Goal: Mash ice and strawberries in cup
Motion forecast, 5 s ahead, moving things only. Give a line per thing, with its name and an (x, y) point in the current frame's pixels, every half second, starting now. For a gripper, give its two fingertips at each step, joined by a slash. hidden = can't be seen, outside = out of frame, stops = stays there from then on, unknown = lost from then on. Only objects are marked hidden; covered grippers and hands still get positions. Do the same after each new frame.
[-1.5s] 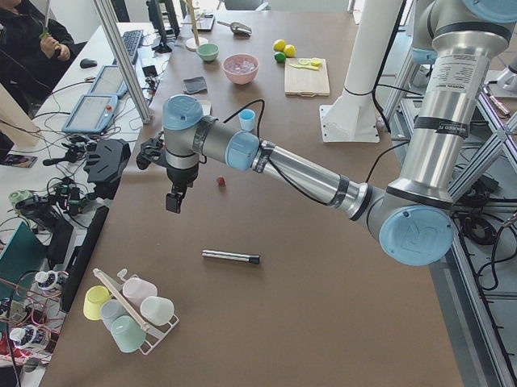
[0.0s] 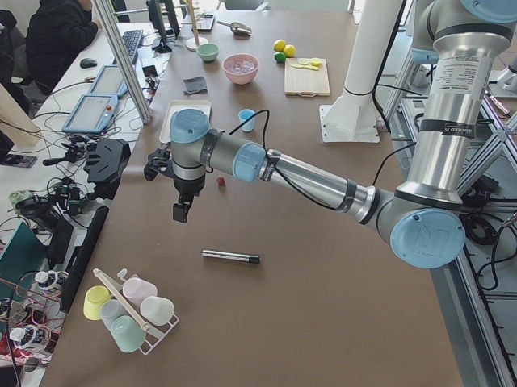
robot's left gripper: (183, 219)/(195, 196) (188, 237)/(199, 212) (188, 237)/(199, 212) (184, 236)/(195, 212) (183, 237)/(195, 213) (184, 238)/(195, 214) (181, 232)/(193, 208) stops
robot's right gripper: outside outside (228, 19)/(227, 13) (239, 57)/(236, 50) (245, 66)/(239, 58) (245, 66)/(237, 59) (247, 69)/(239, 61) (250, 72)/(242, 64) stops

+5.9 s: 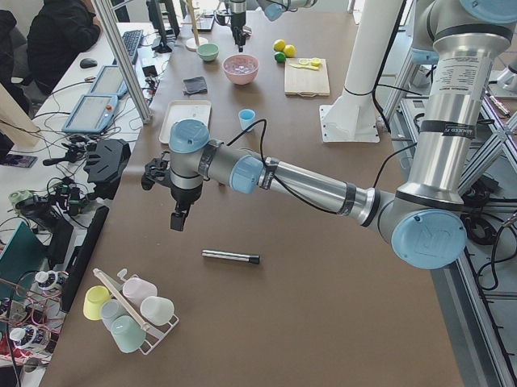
clear ice cube: (241, 51) (241, 70) (242, 90) (242, 110) (243, 113) hidden hidden hidden hidden hidden hidden
robot's right gripper: (240, 54)/(237, 49) (237, 69)/(237, 63) (234, 98)/(234, 92) (241, 112)/(241, 106) (244, 114)/(243, 108) (240, 115)/(239, 105) (227, 84)/(225, 75) (236, 62)/(226, 55) (242, 68)/(231, 61) (243, 72)/(234, 66) (244, 72)/(235, 65)

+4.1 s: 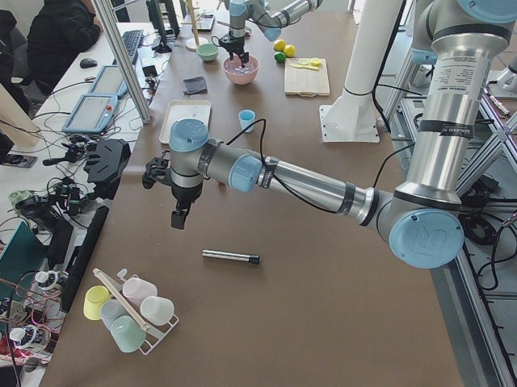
clear ice cube: (242, 69) (242, 69) (242, 69) (242, 69) (241, 66) (240, 63) (239, 60) (238, 80) (237, 101) (238, 110) (241, 112)
robot's right gripper: (242, 70)/(232, 63) (243, 72)/(234, 66) (245, 72)/(235, 66) (246, 74)/(238, 69) (246, 74)/(238, 69) (244, 72)/(238, 69) (239, 65)/(235, 61) (234, 88)/(231, 83) (234, 110)/(232, 104) (238, 115)/(237, 109) (240, 116)/(238, 110)

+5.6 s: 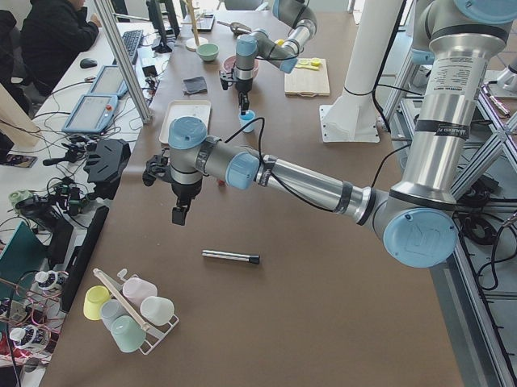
red strawberry: (221, 181) (221, 181) (221, 181) (221, 181) (221, 181) (221, 181) (221, 181) (221, 180) (221, 168) (227, 126) hidden
robot's left gripper: (181, 223)/(191, 200) (182, 224)/(192, 200) (181, 217)/(191, 193) (188, 196)/(200, 176) (203, 171)/(216, 155) (213, 173)/(223, 159) (216, 183)/(224, 169) (216, 183)/(222, 174) (217, 173)/(219, 168) (224, 129)/(225, 123) (243, 112)/(245, 108)
robot's right gripper: (242, 116)/(240, 110) (244, 117)/(240, 108) (236, 102)/(231, 92) (216, 42)/(210, 36) (231, 9)/(223, 5) (249, 5)/(241, 1) stops

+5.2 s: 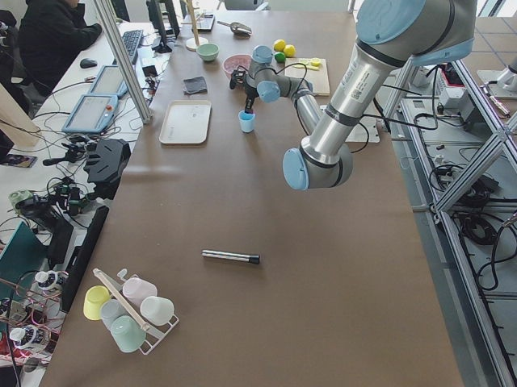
steel muddler with black tip: (231, 256) (231, 256) (231, 256) (231, 256) (231, 256) (231, 256) (231, 256) (231, 255) (232, 254) (232, 252) (221, 217)
robot's left gripper: (246, 113)/(247, 108) (247, 115)/(248, 111) (244, 117)/(247, 108) (222, 137)/(225, 122) (187, 193)/(192, 175) (183, 257)/(190, 235) (205, 267)/(210, 243) (211, 257)/(215, 235) (217, 263)/(222, 241) (218, 258)/(221, 244) (214, 243)/(216, 236)

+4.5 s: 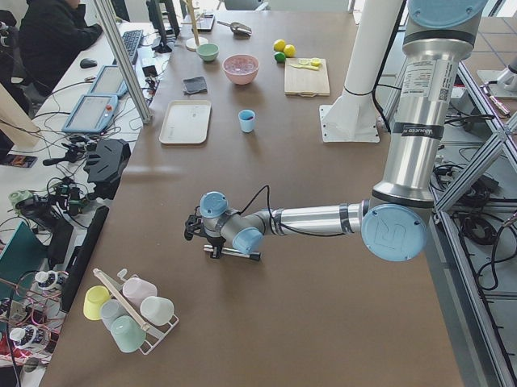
steel muddler with black tip: (232, 252) (221, 217) (210, 182) (206, 150) (219, 127) (233, 104) (240, 87) (233, 85) (232, 92) (230, 97) (224, 93)
robot's left gripper: (218, 258)/(221, 244) (214, 243)/(216, 237) (196, 188)/(198, 182) (193, 120)/(196, 115) (206, 83)/(208, 78) (227, 80)/(229, 76) (231, 78)/(233, 74) (223, 80)/(225, 76) (220, 88)/(222, 85) (222, 92)/(225, 89) (209, 85)/(212, 81)

